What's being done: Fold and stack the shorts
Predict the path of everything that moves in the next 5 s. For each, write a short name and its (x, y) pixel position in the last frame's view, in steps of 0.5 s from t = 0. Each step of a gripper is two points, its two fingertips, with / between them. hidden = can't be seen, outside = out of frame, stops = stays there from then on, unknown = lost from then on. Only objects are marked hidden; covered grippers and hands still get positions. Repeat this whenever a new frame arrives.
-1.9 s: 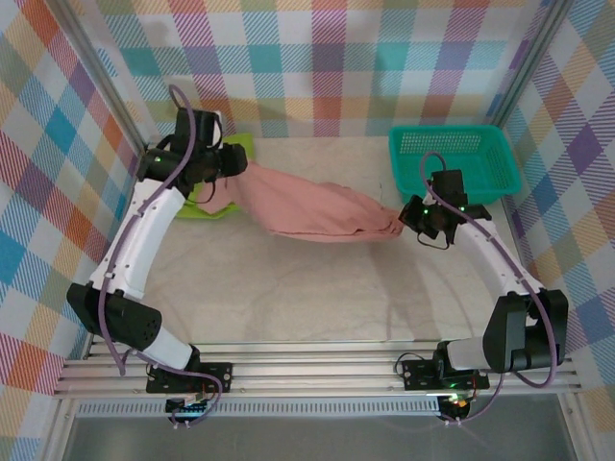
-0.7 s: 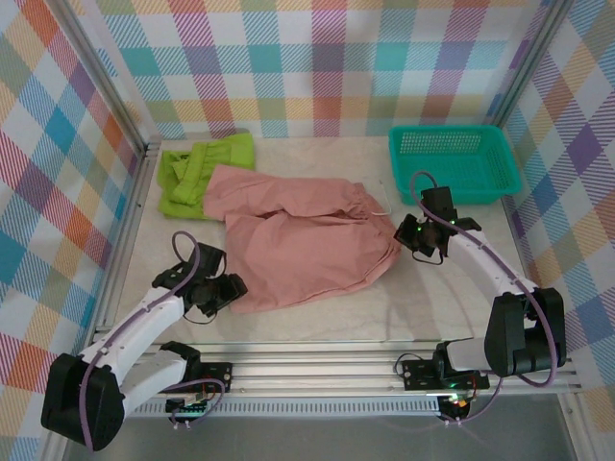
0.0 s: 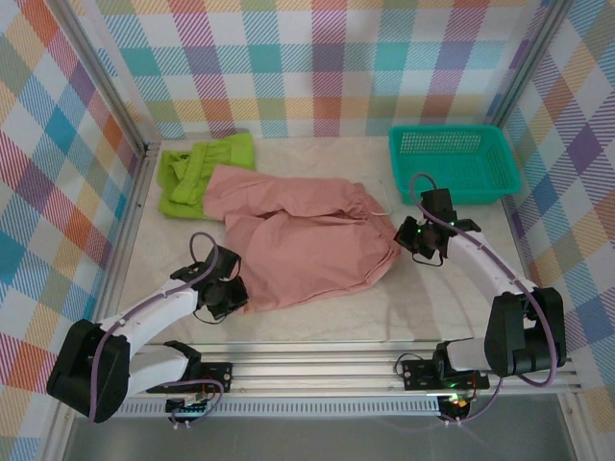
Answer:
pink shorts: (298, 237) (300, 232) (302, 227) (293, 191) (283, 156) (298, 209) (292, 142) (245, 120) (275, 206) (281, 225) (274, 236)
robot's left gripper: (241, 303)/(241, 303) (235, 259)/(235, 259) (223, 254)/(224, 253) (199, 154)/(199, 154) (147, 88)/(147, 88) (187, 153)/(187, 153) (187, 64)/(188, 64) (127, 78)/(127, 78) (181, 225)/(181, 225) (166, 246)/(166, 246) (145, 224)/(145, 224)
robot's right gripper: (400, 239)/(400, 240) (405, 227)/(406, 228) (409, 223)/(410, 224) (416, 160)/(417, 160) (435, 122)/(436, 122) (405, 165)/(406, 166) (368, 66)/(369, 66) (382, 100)/(382, 100) (368, 227)/(369, 227) (379, 282)/(379, 283) (356, 285)/(365, 288)

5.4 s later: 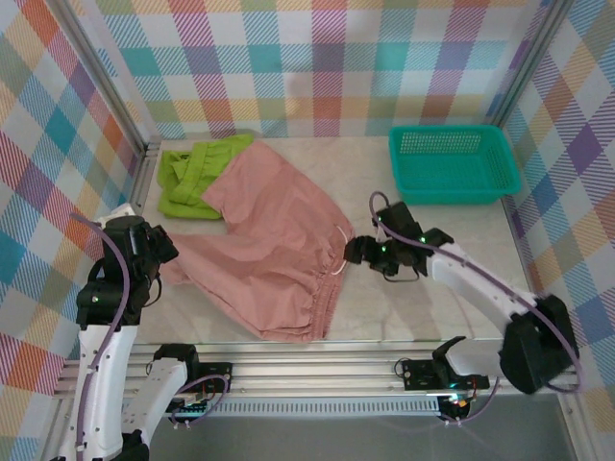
pink shorts: (269, 246) (269, 246) (269, 245) (270, 243) (270, 241) (276, 238) (283, 235) (290, 232) (301, 237) stops
robot's left gripper: (155, 235)/(155, 235) (159, 237)/(159, 237) (162, 239)/(162, 239) (163, 240)/(163, 240) (162, 241)/(162, 241) (183, 261)/(183, 261) (203, 275)/(203, 274) (204, 271)/(205, 271) (192, 274)/(217, 255) (209, 273)/(228, 257) (218, 272)/(235, 257)
robot's right gripper: (347, 257)/(368, 264) (346, 233)/(360, 243) (350, 240)/(364, 254) (349, 240)/(358, 249) (354, 224)/(354, 224) (372, 185)/(373, 186) (354, 194)/(374, 205) (354, 269)/(373, 280) (381, 258)/(399, 270) (303, 266)/(323, 263) (276, 297)/(295, 288)

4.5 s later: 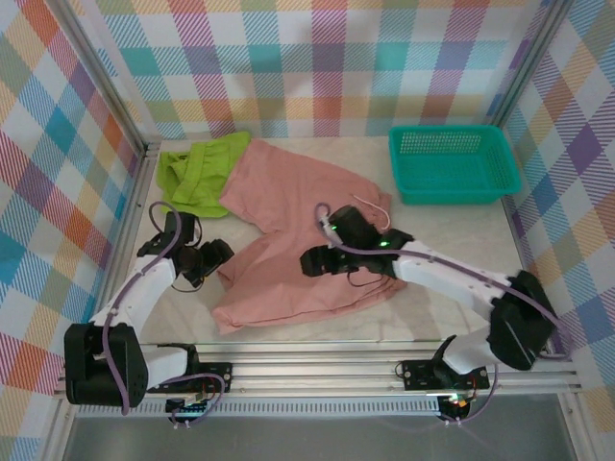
robot's left gripper: (209, 273)/(228, 257) (218, 272)/(235, 257) (228, 256)/(229, 255) (210, 227)/(215, 224) (202, 244)/(226, 224) (226, 293)/(253, 272) (231, 293)/(258, 274) (215, 267)/(241, 247) (191, 309)/(212, 287) (199, 324)/(214, 308) (204, 317)/(207, 313)
robot's right gripper: (304, 265)/(324, 262) (276, 297)/(294, 288) (286, 305)/(304, 297) (290, 311)/(310, 302) (302, 262)/(332, 257) (340, 277)/(369, 287) (333, 266)/(358, 282) (330, 259)/(354, 277) (329, 257)/(352, 275) stops

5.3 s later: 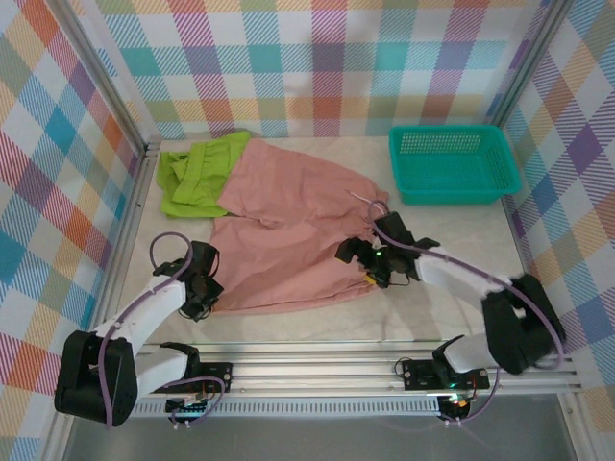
pink shorts: (293, 230) (295, 230) (295, 230) (295, 230) (295, 230) (290, 224) (283, 217) (276, 235) (296, 236) (302, 231) (304, 232)
robot's left gripper: (207, 304)/(208, 304) (209, 299)/(209, 298) (209, 298)/(210, 298) (210, 297)/(211, 297) (211, 297)/(211, 297) (197, 269)/(198, 268) (156, 235)/(157, 235) (155, 213)/(155, 213) (204, 187)/(205, 186) (235, 165)/(236, 164) (241, 151)/(268, 133)
robot's right gripper: (339, 258)/(364, 275) (384, 270)/(402, 287) (381, 274)/(393, 287) (374, 267)/(383, 278) (376, 270)/(381, 276) (382, 264)/(383, 265) (390, 250)/(391, 251) (392, 255)/(393, 256) (392, 265)/(394, 266) (395, 250)/(401, 258) (393, 213)/(409, 239)

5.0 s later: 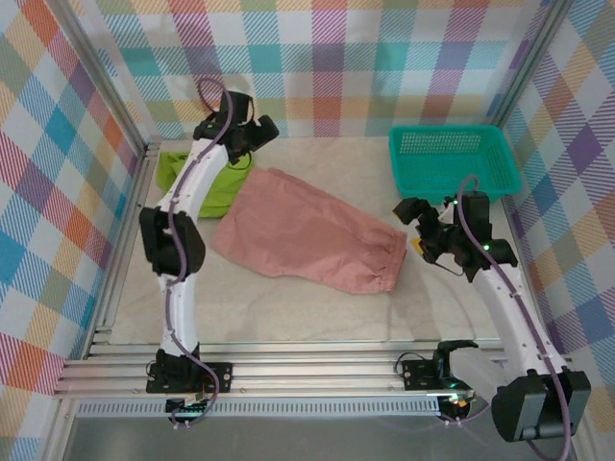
pink shorts: (304, 232) (304, 232) (302, 239) (297, 257) (296, 260) (296, 260) (296, 260) (295, 260) (292, 260) (289, 258) (303, 254)
robot's left gripper: (242, 151)/(269, 133) (243, 209)/(269, 191) (239, 241)/(264, 223) (223, 284)/(250, 263) (217, 288)/(244, 268) (214, 286)/(241, 265) (219, 262)/(247, 241) (220, 265)/(248, 245) (220, 268)/(249, 248) (221, 270)/(249, 250) (217, 266)/(245, 246)
robot's right gripper: (394, 213)/(410, 240) (355, 225)/(374, 249) (370, 227)/(384, 253) (339, 215)/(356, 237) (348, 217)/(365, 241) (351, 208)/(368, 231) (393, 244)/(410, 270) (384, 257)/(401, 280) (374, 252)/(391, 273) (373, 261)/(379, 268) (389, 244)/(390, 245)

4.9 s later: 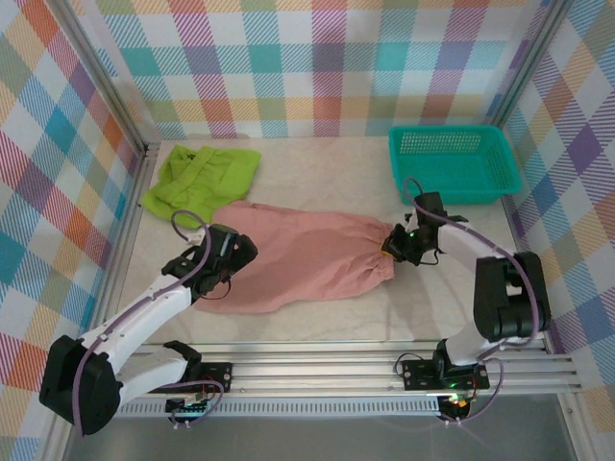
pink shorts: (291, 255) (352, 246) (334, 252) (320, 257) (321, 257) (321, 256) (321, 256) (325, 252) (327, 248) (327, 242) (320, 244)
robot's left gripper: (218, 268)/(246, 248) (216, 268)/(244, 247) (214, 270)/(241, 248) (209, 276)/(235, 252) (249, 258)/(273, 237) (283, 268)/(308, 253) (293, 263)/(313, 252) (310, 252)/(312, 251) (330, 218)/(330, 218) (354, 176)/(354, 176) (314, 205)/(314, 205)
robot's right gripper: (382, 252)/(383, 253) (425, 211)/(427, 212) (375, 203)/(377, 203) (279, 238)/(306, 234) (338, 202)/(363, 220) (354, 219)/(377, 240) (358, 231)/(381, 251) (350, 249)/(372, 270) (390, 218)/(410, 241) (400, 219)/(420, 243) (401, 220)/(421, 243)

